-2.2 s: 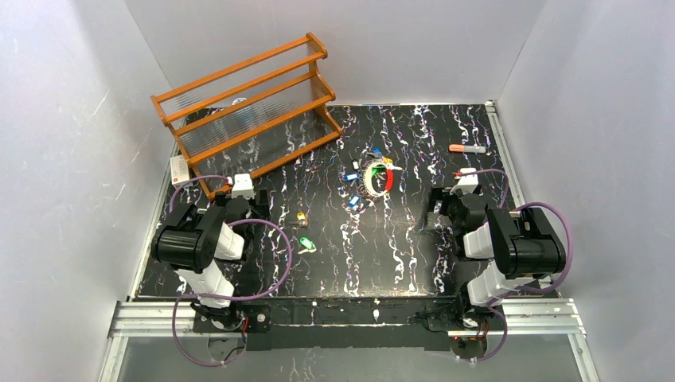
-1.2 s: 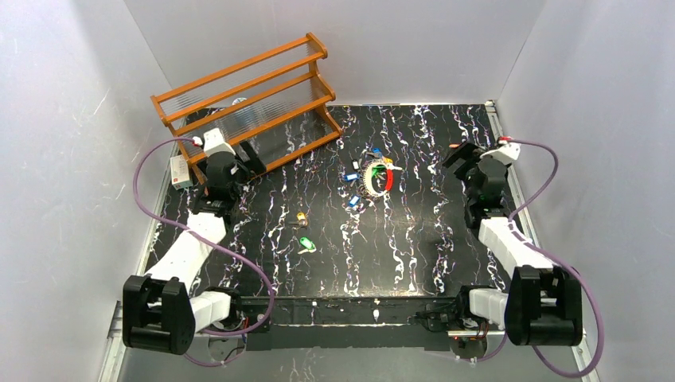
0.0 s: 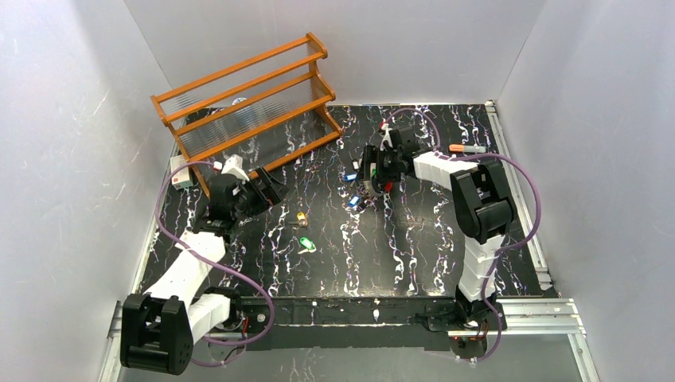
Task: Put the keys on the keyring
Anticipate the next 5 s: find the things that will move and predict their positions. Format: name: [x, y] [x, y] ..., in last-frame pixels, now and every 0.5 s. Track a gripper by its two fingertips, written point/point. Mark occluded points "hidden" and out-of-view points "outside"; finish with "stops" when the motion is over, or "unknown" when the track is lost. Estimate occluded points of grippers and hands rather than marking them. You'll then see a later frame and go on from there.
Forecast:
large keyring with tagged keys: [378, 178] [371, 198] [366, 213] [366, 212] [367, 211] [367, 211] [367, 212] [364, 214] stops
robot's left gripper: [269, 199]/[288, 187] [289, 217]/[304, 205] [320, 214]/[338, 209] [344, 220]/[359, 219] [349, 222]/[367, 222] [340, 213]/[356, 213] [355, 224]/[364, 224] [349, 214]/[362, 214] [335, 226]/[346, 223] [332, 212]/[347, 208] [336, 203]/[348, 199]
robot's right gripper: [356, 178]/[377, 180] [342, 223]/[360, 220] [371, 210]/[389, 214] [371, 209]/[386, 215] [373, 201]/[389, 205] [372, 207]/[386, 210] [370, 212]/[383, 214] [370, 214]/[381, 215] [363, 218]/[377, 215] [364, 213]/[379, 213] [369, 219]/[383, 220]

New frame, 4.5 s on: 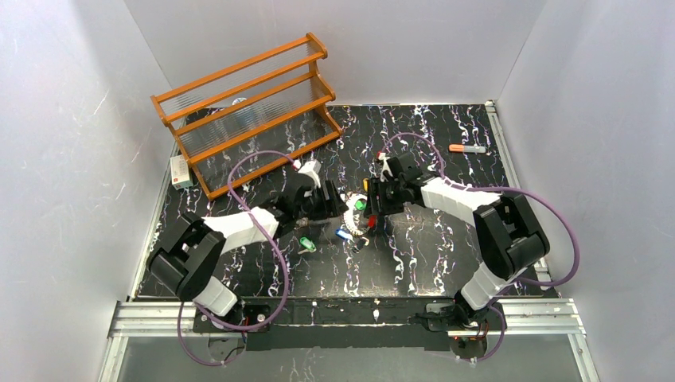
robot's left gripper: [332, 209]/[347, 206] [336, 204]/[348, 200] [331, 223]/[341, 217] [343, 214]/[347, 212] [357, 195]/[359, 194] [335, 202]/[346, 200] [336, 230]/[340, 229] [342, 227]/[344, 226] [339, 219]/[344, 218] [349, 232]/[352, 231] [354, 228]/[356, 227]
robot's right gripper: [364, 214]/[380, 213] [369, 219]/[383, 220] [363, 193]/[378, 193] [368, 204]/[373, 204] [371, 229]/[372, 229] [378, 200]/[388, 201] [381, 197]/[390, 199] [380, 232]/[380, 232] [370, 204]/[376, 204] [365, 186]/[375, 187] [369, 202]/[380, 204]

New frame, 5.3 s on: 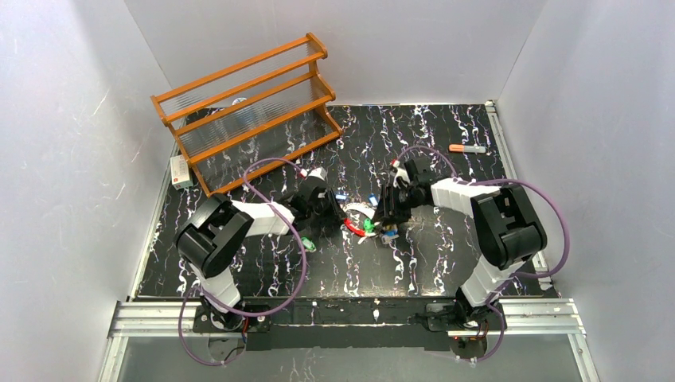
robot's left gripper: [343, 215]/[345, 214] [328, 217]/[337, 215] [338, 224]/[344, 221] [342, 213]/[349, 211] [328, 221]/[337, 220] [329, 221]/[337, 220] [354, 237]/[361, 238] [351, 241]/[358, 242] [352, 238]/[358, 239] [359, 236]/[365, 237] [369, 237]/[374, 238]
robot's right gripper: [371, 221]/[381, 224] [370, 212]/[382, 214] [375, 227]/[385, 229] [360, 240]/[370, 242] [365, 219]/[377, 217] [370, 215]/[381, 211] [371, 223]/[381, 220] [375, 225]/[384, 223] stops

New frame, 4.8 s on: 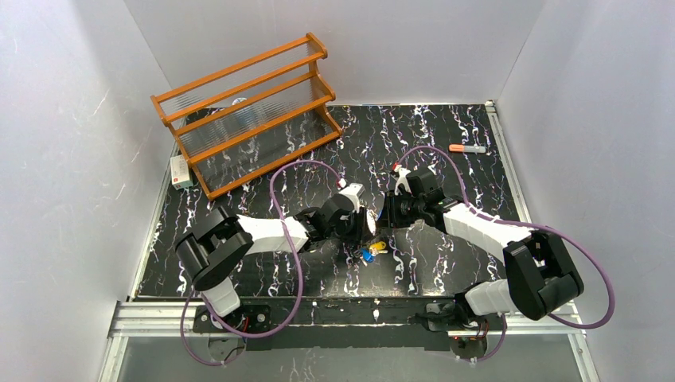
robot's left gripper: [367, 234]/[372, 235] [376, 240]/[380, 241] [361, 228]/[367, 229] [346, 232]/[351, 232] [327, 234]/[331, 234] [334, 218]/[338, 218] [348, 203]/[351, 203] [347, 206]/[351, 206] [330, 222]/[334, 223] [333, 228]/[337, 228] [343, 218]/[345, 217]
robot's right gripper: [376, 224]/[382, 224] [376, 225]/[381, 225] [376, 228]/[386, 227] [373, 227]/[378, 227] [365, 221]/[372, 221] [373, 228]/[385, 229] [373, 233]/[374, 233] [368, 221]/[378, 221] [370, 232]/[375, 232] [364, 240]/[371, 239] [370, 231]/[374, 232]

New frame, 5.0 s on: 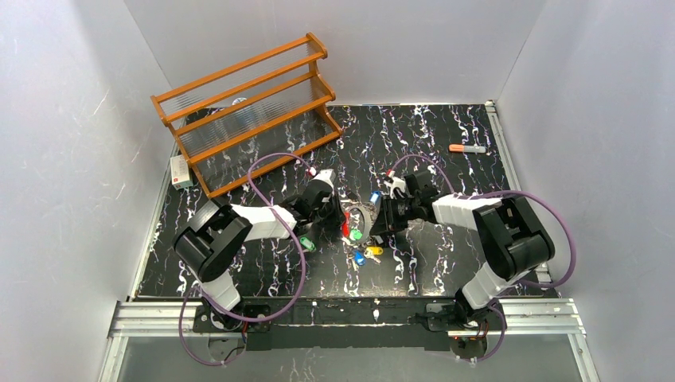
robot's left gripper: [343, 217]/[344, 217] [335, 217]/[340, 216] [324, 212]/[330, 212] [323, 212]/[329, 212] [322, 214]/[329, 214] [325, 219]/[331, 219] stops
robot's right gripper: [370, 232]/[373, 232] [371, 211]/[382, 209] [370, 217]/[376, 216] [369, 224]/[374, 222] [364, 215]/[369, 213] [361, 219]/[369, 217] [364, 215]/[374, 212] [375, 217]/[381, 217] [371, 222]/[374, 222] [368, 222]/[373, 222] [375, 217]/[378, 217]

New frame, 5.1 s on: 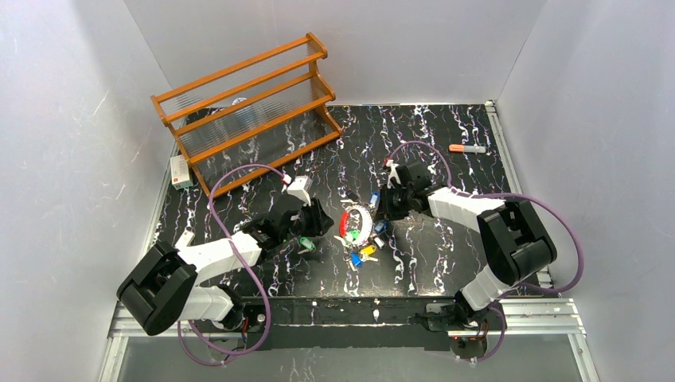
robot's right gripper: [375, 219]/[377, 219] [369, 222]/[374, 222] [368, 223]/[370, 223] [367, 216]/[367, 216] [358, 226]/[369, 219] [365, 215]/[371, 214] [369, 235]/[372, 235] [367, 223]/[373, 222] [352, 220]/[357, 218] [354, 225]/[361, 222] [357, 223]/[361, 221]

